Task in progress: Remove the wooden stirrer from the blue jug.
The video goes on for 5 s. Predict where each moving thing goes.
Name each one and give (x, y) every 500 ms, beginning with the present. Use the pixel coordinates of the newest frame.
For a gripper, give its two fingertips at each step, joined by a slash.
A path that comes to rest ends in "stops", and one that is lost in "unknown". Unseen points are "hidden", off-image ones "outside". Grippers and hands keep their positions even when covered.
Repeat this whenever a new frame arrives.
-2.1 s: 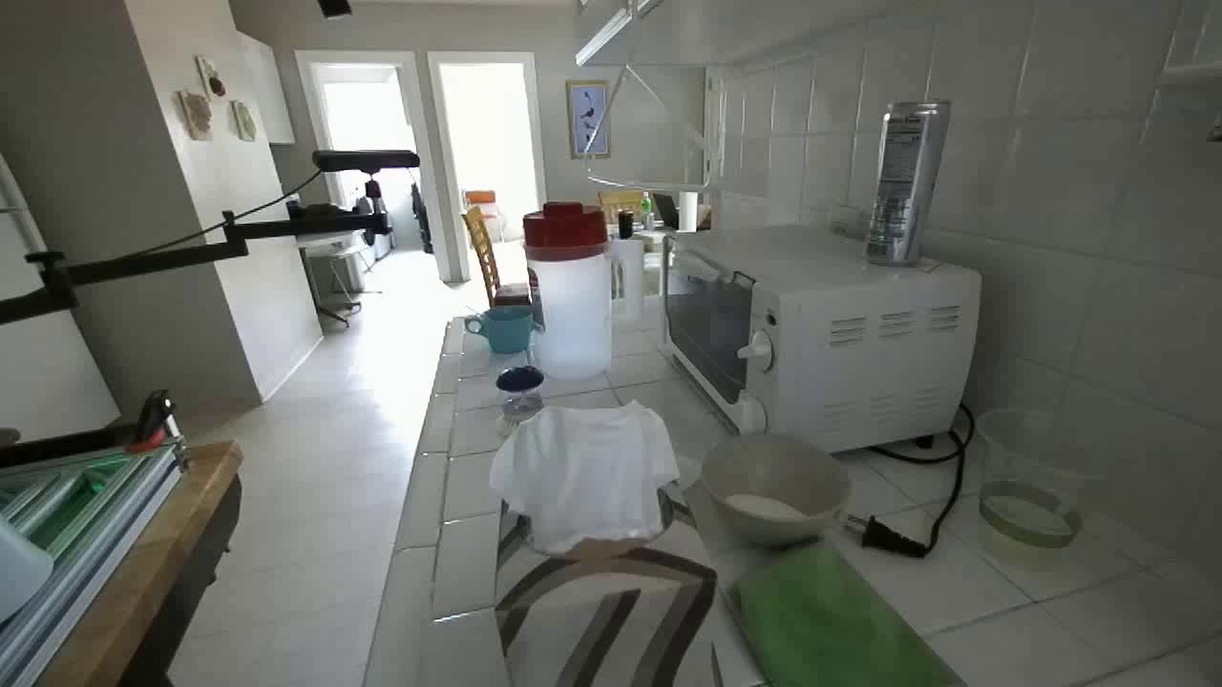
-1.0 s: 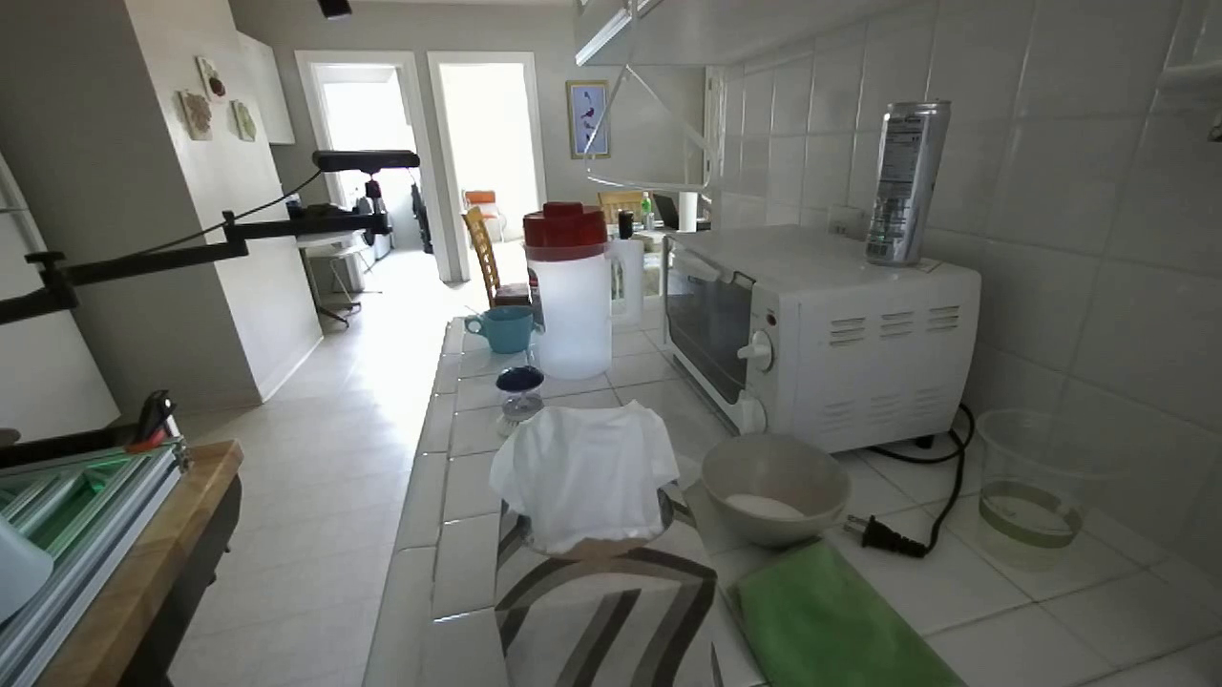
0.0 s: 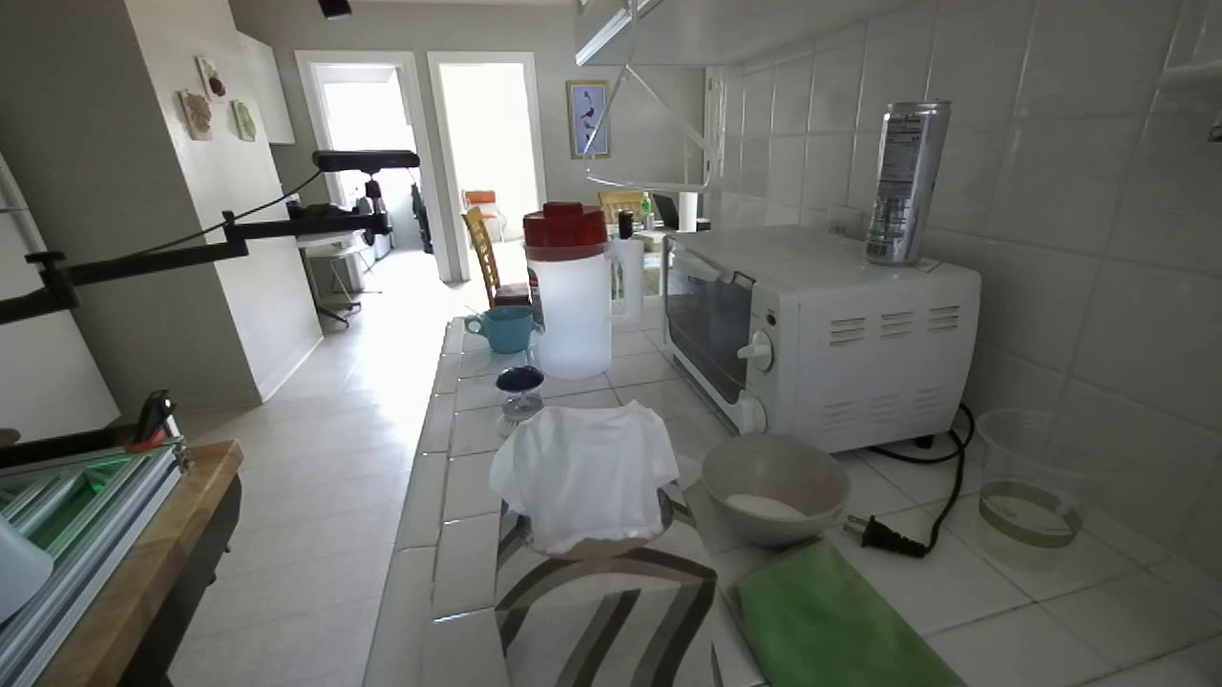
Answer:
gripper: outside/(339, 12) outside/(339, 12) outside/(339, 12) outside/(339, 12) outside/(339, 12) outside/(339, 12) outside/(339, 12) outside/(339, 12) outside/(328, 31) (290, 20)/(330, 46) (310, 12)/(349, 35)

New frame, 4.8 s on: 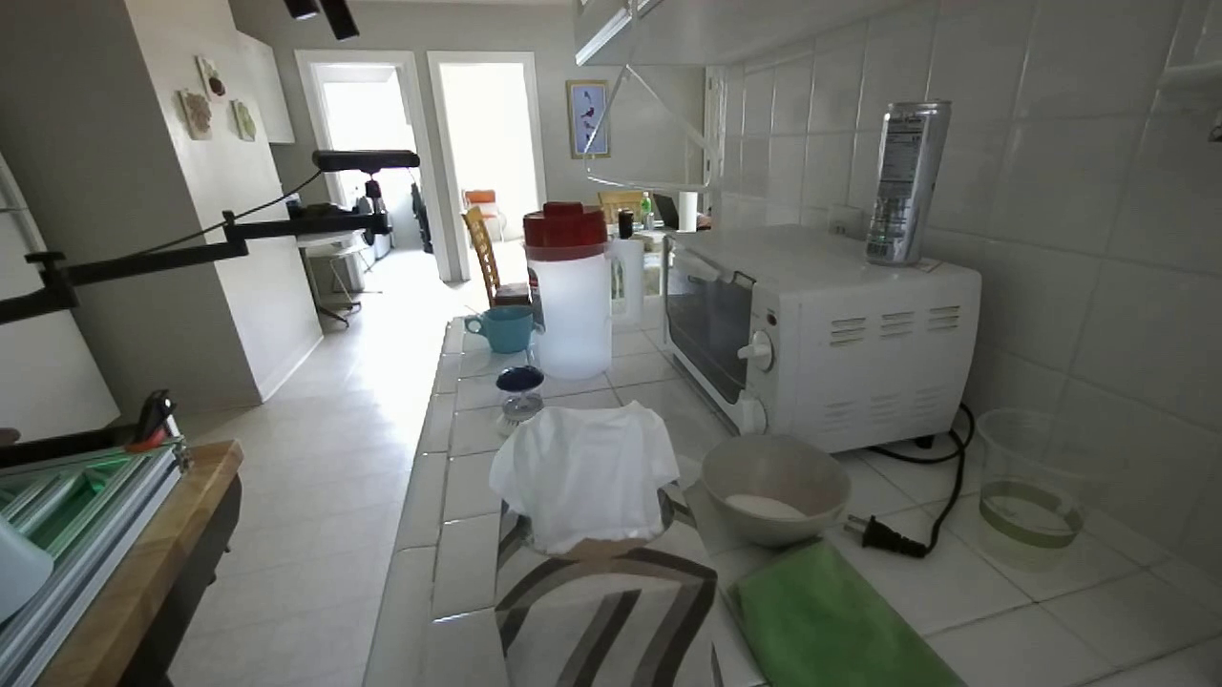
gripper: (310, 12)/(349, 35) (311, 14)/(349, 36) (333, 55)/(344, 45) (373, 123)/(370, 109) (378, 131)/(370, 116) (396, 185)/(376, 168) (433, 205)/(411, 193) (437, 213)/(414, 200) (454, 265)/(433, 254) (459, 270)/(437, 258) (465, 274)/(445, 262)

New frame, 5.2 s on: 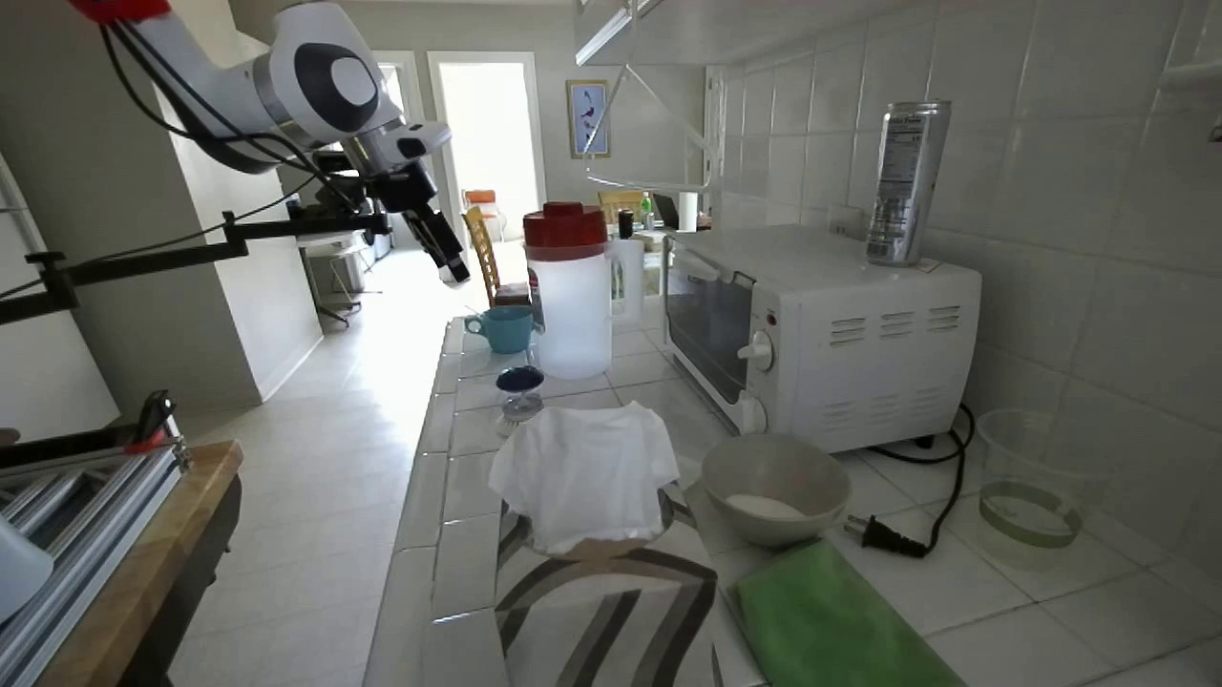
wooden stirrer: (495, 324) (495, 324) (495, 324) (495, 324) (495, 323) (496, 322) (496, 321) (496, 302) (494, 270) (478, 266) (450, 284)
gripper: (465, 277)/(446, 265) (469, 290)/(452, 275) (473, 304)/(457, 288) (478, 314)/(467, 295) (483, 321)/(477, 304) (486, 322)/(485, 314) (488, 316)/(488, 316) (488, 305)/(488, 305) (490, 256)/(490, 255) (466, 250)/(466, 250) (436, 281)/(435, 281)

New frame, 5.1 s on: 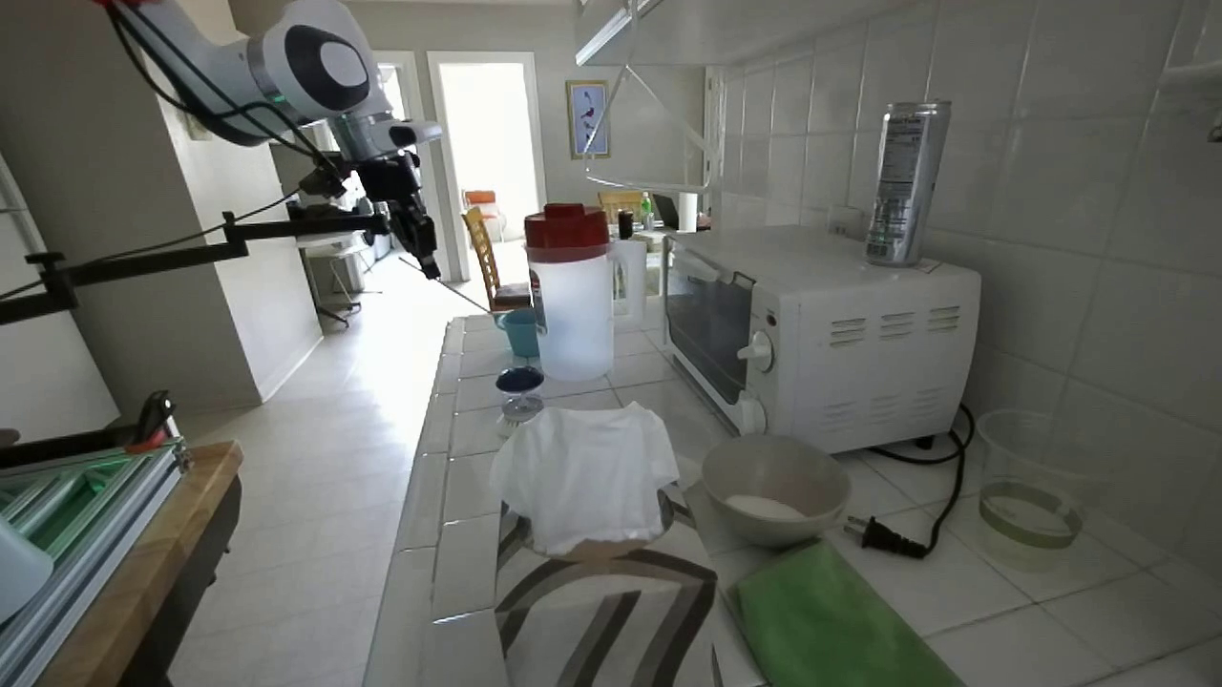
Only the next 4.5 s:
wooden stirrer: (447, 286) (453, 301) (459, 316) (473, 330) (509, 330) (532, 356) (544, 390) stops
gripper: (436, 277)/(436, 277) (432, 242)/(432, 242) (422, 277)/(422, 277) (460, 317)/(460, 317) (497, 319)/(497, 319) (510, 317)/(510, 319) (504, 312)/(509, 315) (510, 282)/(520, 284) (526, 240)/(520, 237) (495, 223)/(489, 220)

